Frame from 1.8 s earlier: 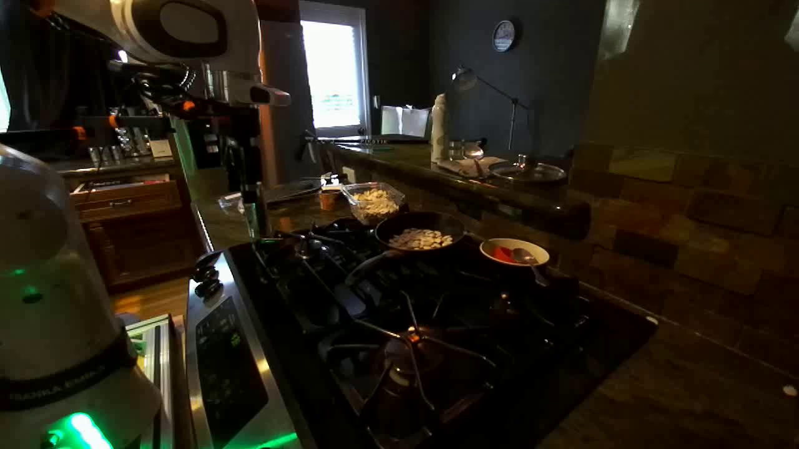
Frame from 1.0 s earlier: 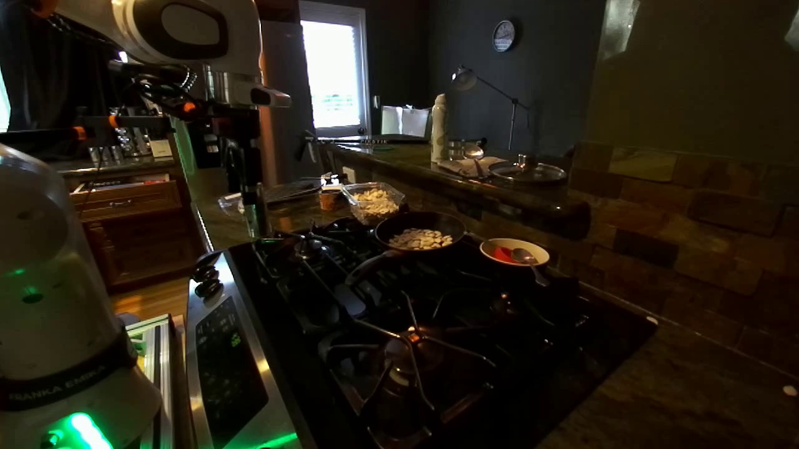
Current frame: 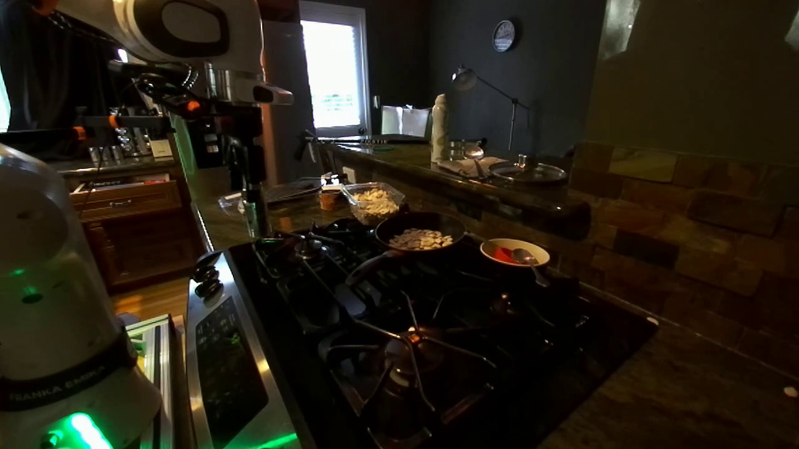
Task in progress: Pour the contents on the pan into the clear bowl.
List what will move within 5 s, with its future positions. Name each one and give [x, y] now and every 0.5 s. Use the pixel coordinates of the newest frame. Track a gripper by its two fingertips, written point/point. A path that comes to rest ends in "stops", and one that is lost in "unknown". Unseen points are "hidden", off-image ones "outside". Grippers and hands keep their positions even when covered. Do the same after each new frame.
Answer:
gripper: [256, 202]/[240, 191] [317, 194]/[290, 178] [350, 209]/[320, 196] [380, 216]/[346, 197] [386, 225]/[349, 208] [396, 239]/[358, 227] [399, 243]/[362, 234] [412, 251]/[377, 243] [411, 258]/[376, 249] [413, 265]/[382, 257] [416, 270]/[397, 264]

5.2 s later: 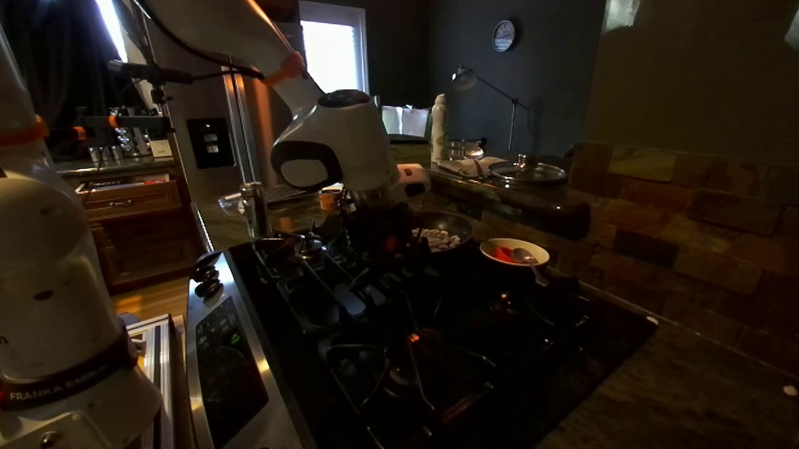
black frying pan: [422, 238] [419, 236] [413, 210] [402, 189] [391, 173] [384, 176] [387, 165] [381, 161] [376, 157] [372, 157] [368, 156]
pale food pieces: [428, 239] [424, 239] [417, 208] hidden hidden hidden hidden hidden hidden hidden hidden
gripper: [412, 271]/[397, 267] [392, 275]/[391, 274] [385, 239]/[385, 239] [386, 208]/[386, 208] [378, 206]/[378, 206] [368, 209]/[368, 209] [379, 198]/[379, 198] [370, 191]/[370, 191] [368, 187]/[368, 187] [365, 186]/[365, 186] [362, 183]/[362, 183]

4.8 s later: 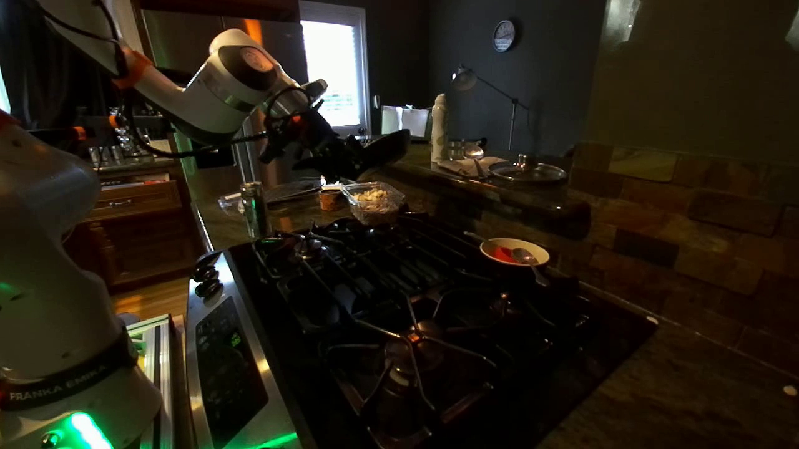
black frying pan: [368, 155] [368, 159] [368, 165] [371, 156] [375, 150] [378, 144] [381, 138] [372, 142] [367, 144] [372, 141] [371, 132]
gripper: [362, 182]/[362, 182] [362, 186]/[362, 186] [361, 190]/[361, 190] [361, 183]/[361, 183] [371, 171]/[371, 171] [376, 163]/[376, 163] [378, 160]/[378, 160] [381, 156]/[381, 156] [385, 157]/[385, 157] [389, 151]/[389, 151] [391, 136]/[391, 136]

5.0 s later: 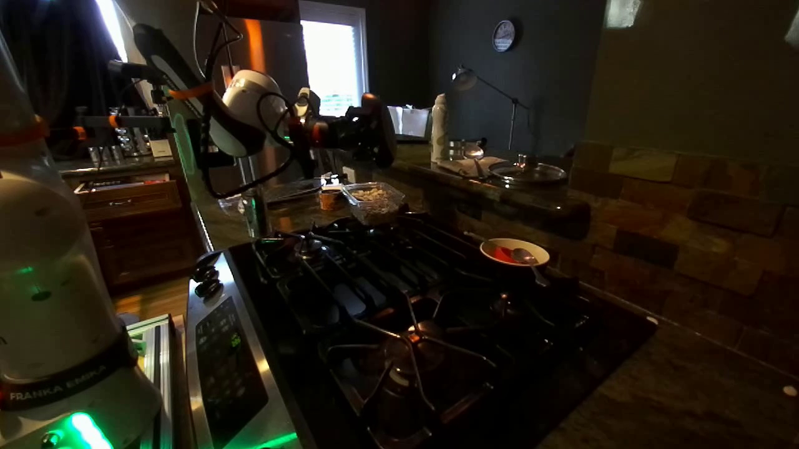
black frying pan: [371, 132] [370, 138] [372, 149] [394, 151] [401, 157] [395, 165] [389, 183] [398, 205] [412, 217] [421, 225] [427, 233]
gripper: [391, 136]/[391, 136] [392, 135]/[392, 135] [394, 163]/[394, 163] [405, 178]/[405, 178] [401, 186]/[401, 186] [387, 202]/[387, 202] [379, 217]/[379, 217] [376, 237]/[376, 237] [382, 252]/[382, 252] [402, 258]/[402, 258] [404, 269]/[404, 269]

